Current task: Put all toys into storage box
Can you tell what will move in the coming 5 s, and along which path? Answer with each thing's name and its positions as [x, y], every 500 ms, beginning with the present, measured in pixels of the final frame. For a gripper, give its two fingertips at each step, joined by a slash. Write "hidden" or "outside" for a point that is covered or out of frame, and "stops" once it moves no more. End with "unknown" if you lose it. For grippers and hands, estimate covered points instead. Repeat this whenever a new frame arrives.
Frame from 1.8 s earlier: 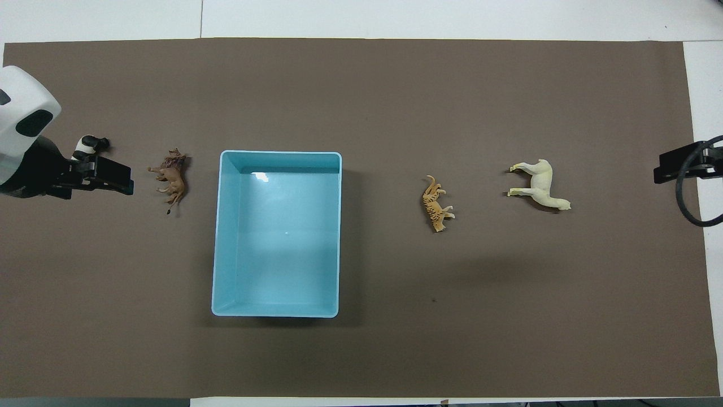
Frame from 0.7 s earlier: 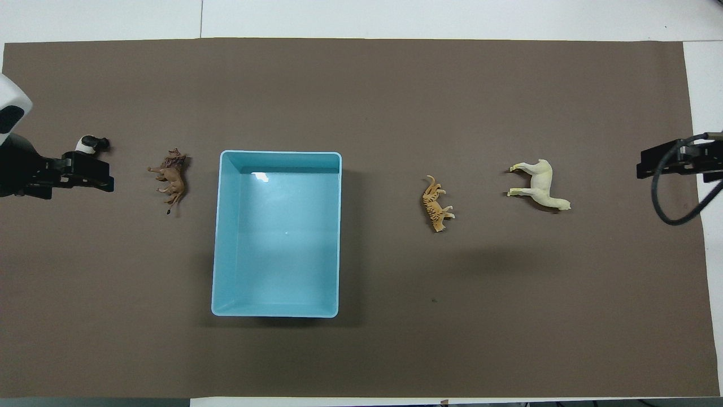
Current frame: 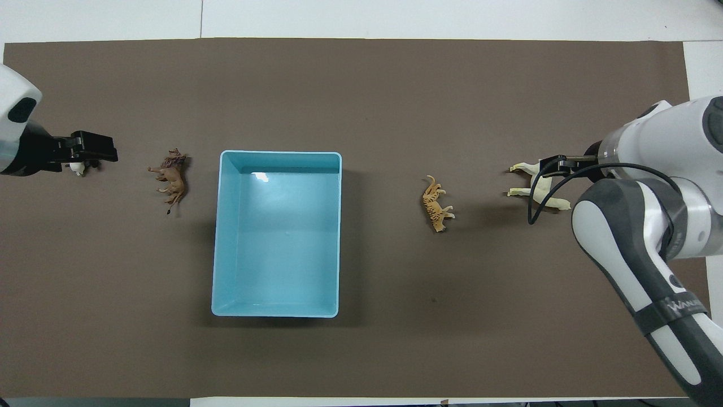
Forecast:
brown toy lion: [172, 177] [172, 177] [172, 177] [172, 177] [172, 177] [172, 177] [167, 168] [210, 164] [292, 218] [303, 230] [303, 230]
cream toy llama: [540, 185] [540, 185] [540, 185] [540, 185] [540, 185] [541, 185] [543, 185] [541, 184] [542, 183] [537, 181] [494, 167]
robot's left gripper: [104, 153]/[49, 163] [140, 144]/[94, 149] [160, 151]/[119, 156] [170, 159]/[130, 163] [181, 171]/[142, 175] [183, 174]/[150, 177] [173, 165]/[146, 169] [210, 149]/[180, 161] [267, 179]/[225, 197] [124, 145]/[77, 154] [86, 145]/[39, 143]
robot's right gripper: [592, 175]/[546, 172] [575, 172]/[532, 177] [563, 177]/[524, 185] [557, 178]/[520, 189] [557, 178]/[519, 189] [556, 174]/[521, 190] [561, 164]/[524, 179] [562, 162]/[523, 171] [558, 167]/[530, 168] [549, 168]/[531, 168] [511, 148]/[490, 146]

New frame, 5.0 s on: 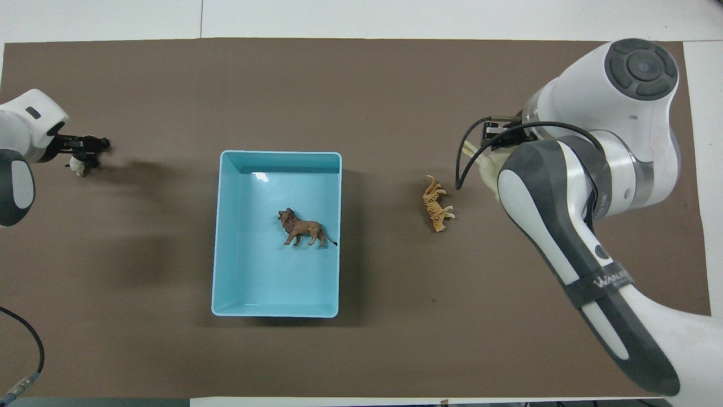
brown toy lion: [303, 230] [303, 229] [313, 220] [317, 217] [317, 217] [317, 218] [317, 220] [316, 220] hidden hidden [323, 217]
cream toy llama: [494, 167] [291, 207] [269, 246] [260, 261] [260, 261] [260, 261] [260, 261] [260, 261] [258, 262] stops
black and white toy panda: [86, 155] [86, 155] [86, 155] [84, 159] [110, 151] [198, 176] [285, 215] [284, 215] hidden hidden [284, 214]
orange striped toy tiger: [436, 206] hidden [436, 206] hidden [436, 206] [436, 206] [437, 206] [410, 201] hidden hidden [284, 253]
robot's left gripper: [86, 145]/[39, 143] [99, 141]/[54, 139] [104, 144]/[61, 142] [97, 144]/[71, 144] [111, 127]/[86, 131] [213, 143]/[190, 157] [254, 169]/[211, 192] [156, 177]/[98, 194] [116, 183]/[52, 194] [112, 193]/[49, 198] [106, 202]/[44, 203]
robot's right gripper: [511, 148]/[490, 146] [315, 198]/[294, 190] [299, 235]/[259, 217] [402, 179]/[356, 170] [455, 180]/[415, 183] [454, 195]/[416, 202] [443, 200]/[425, 203] [431, 192]/[417, 193] [300, 204]/[282, 200] [312, 226]/[264, 211] [442, 143]/[388, 137]

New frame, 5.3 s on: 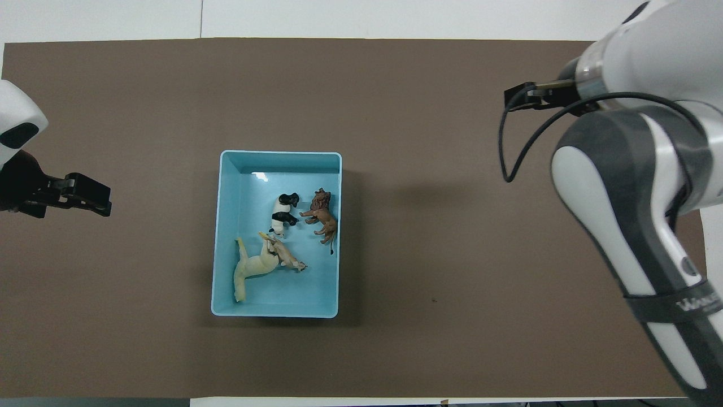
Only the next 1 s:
robot's right gripper: [574, 102]/[520, 105] [667, 158]/[608, 154] [694, 188]/[630, 184]

